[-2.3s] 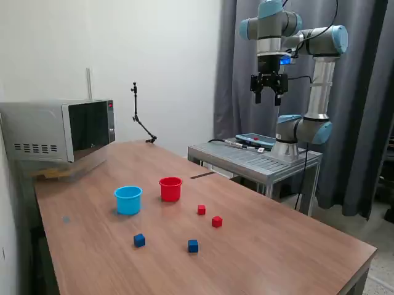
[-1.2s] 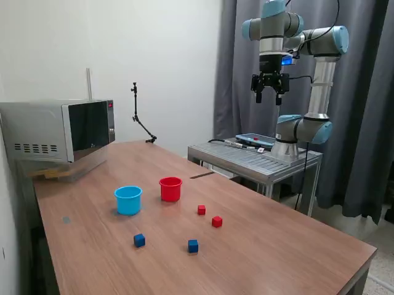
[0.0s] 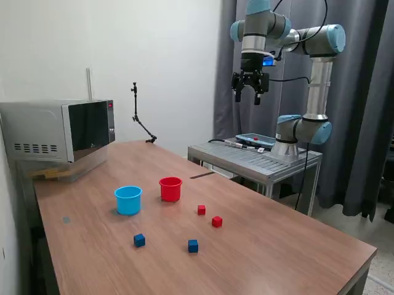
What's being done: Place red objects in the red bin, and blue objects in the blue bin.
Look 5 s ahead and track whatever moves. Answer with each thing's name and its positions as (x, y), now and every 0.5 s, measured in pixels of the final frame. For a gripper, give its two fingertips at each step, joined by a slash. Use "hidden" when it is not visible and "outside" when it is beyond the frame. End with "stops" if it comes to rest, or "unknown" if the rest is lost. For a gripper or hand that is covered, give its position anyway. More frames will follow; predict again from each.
gripper: (238, 102)/(256, 105) (225, 101)/(243, 104) (219, 102)/(238, 105) (205, 110)/(225, 113) (183, 125)/(204, 130) (167, 149)/(188, 154) (150, 176)/(170, 183) (140, 193)/(158, 200) (140, 204)/(158, 211) (142, 217)/(161, 223) (139, 225)/(157, 232)

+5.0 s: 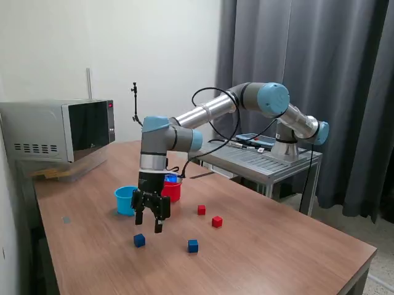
gripper: (139, 225)/(157, 232) (134, 225)/(151, 235) (131, 228)/(148, 237) (131, 230)/(147, 240) (132, 231)/(149, 241) stops

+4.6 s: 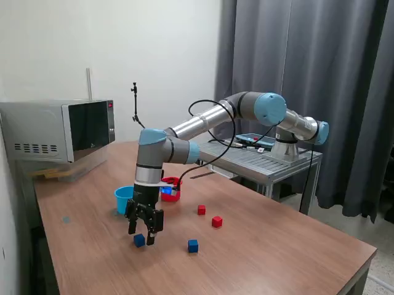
blue cube: (139, 240) (139, 240) (139, 240) (139, 240) (139, 240) (137, 234) (134, 221) (135, 204) (132, 186) (133, 176) (131, 175)
gripper: (132, 234)/(149, 244) (131, 234)/(148, 244) (132, 235)/(149, 245) (132, 235)/(148, 246) (138, 244)/(138, 244) (138, 244)/(138, 244) (134, 225)/(134, 225) (135, 209)/(135, 209) (130, 189)/(130, 189) (133, 180)/(133, 180) (129, 178)/(129, 178)

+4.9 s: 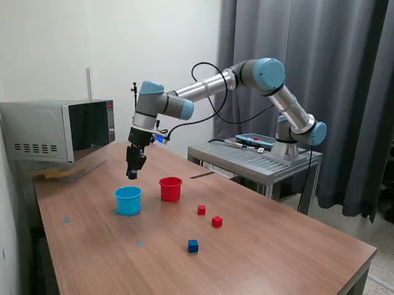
gripper: (130, 178)/(130, 178) (126, 181)/(126, 181) (127, 185)/(127, 185) (125, 181)/(129, 187) (125, 178)/(131, 187) (140, 178)/(148, 187) (168, 186)/(182, 196) (191, 195)/(204, 205) (195, 208)/(207, 219) (201, 220)/(216, 232) (198, 225)/(213, 238)

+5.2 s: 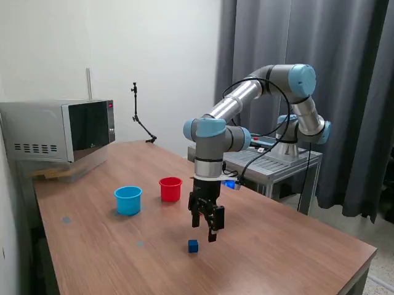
gripper: (196, 228)/(212, 241) (191, 232)/(204, 247) (191, 234)/(202, 249) (191, 234)/(202, 250) (190, 236)/(201, 251) (188, 234)/(199, 250) (188, 234)/(198, 250) (188, 235)/(199, 251) (188, 236)/(199, 252) (190, 243)/(194, 249) (192, 248)/(192, 248)

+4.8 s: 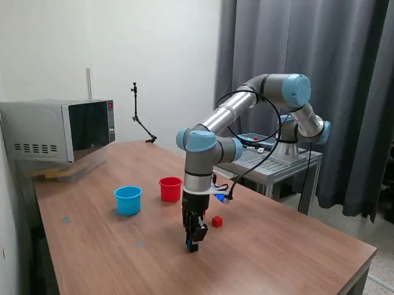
blue cube: (192, 245) (192, 245) (176, 219) (164, 204) (151, 189) (139, 174) (136, 178) (132, 183) hidden hidden hidden
gripper: (192, 247)/(192, 247) (192, 248)/(192, 248) (175, 221)/(175, 221) (158, 191)/(158, 191) (143, 179)/(143, 179) (138, 176)/(138, 176) (134, 181)/(134, 181) (132, 186)/(132, 186) (133, 179)/(133, 188) (149, 177)/(150, 187) (182, 185)/(187, 196)

